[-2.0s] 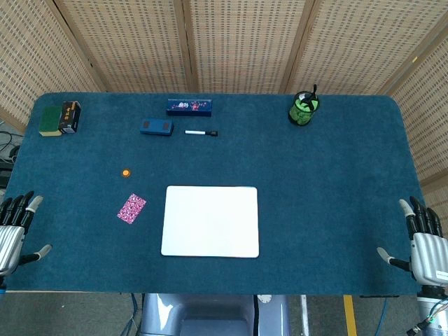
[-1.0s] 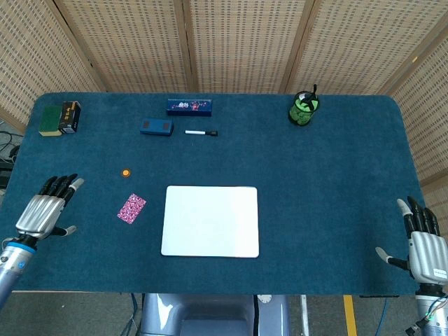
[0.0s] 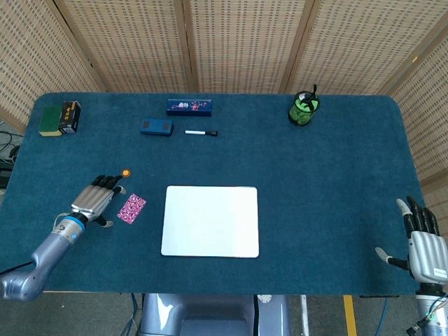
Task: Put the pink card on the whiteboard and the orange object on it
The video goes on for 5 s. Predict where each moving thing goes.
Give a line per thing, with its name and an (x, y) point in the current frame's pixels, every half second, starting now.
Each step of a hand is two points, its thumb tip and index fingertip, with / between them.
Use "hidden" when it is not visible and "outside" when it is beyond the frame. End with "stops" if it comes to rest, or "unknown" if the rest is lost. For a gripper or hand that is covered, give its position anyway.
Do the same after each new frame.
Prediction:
left robot hand: (111, 223)/(125, 192) (119, 223)/(133, 192) (122, 223)/(135, 192) (123, 223)/(138, 191) (124, 223)/(140, 191) (125, 224)/(141, 191) (125, 224)/(141, 192) (125, 224)/(140, 192) (125, 223)/(138, 194) stops

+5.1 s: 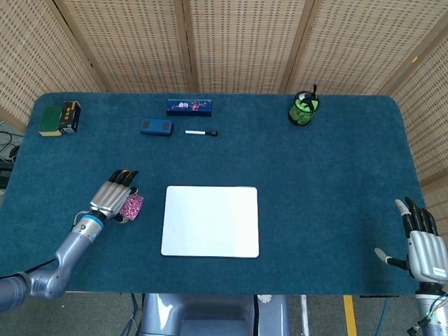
pink patterned card: (130, 206) (148, 207) (176, 213) (183, 216) stops
round orange magnet: (126, 173) (126, 173) (126, 173) (126, 173) (126, 173) (126, 173) (126, 173) (126, 173) (126, 173) (130, 172) (150, 181)
left robot hand: (127, 220)/(137, 191) (143, 220)/(155, 192) (169, 226)/(183, 198) (171, 221)/(193, 180) (147, 198)/(159, 158) (119, 178)/(124, 156) (122, 179)/(126, 163) (125, 178)/(128, 165) (125, 178)/(128, 166) (128, 177)/(131, 166) (148, 187)/(151, 175)

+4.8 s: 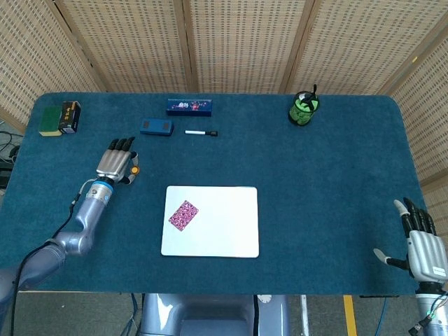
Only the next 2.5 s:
round orange magnet: (135, 169) (172, 198) (184, 212) stops
left robot hand: (133, 176)/(136, 164) (169, 204)/(175, 192) (181, 218)/(188, 205) (179, 220)/(195, 191) (150, 216)/(164, 173) (108, 207)/(111, 160)

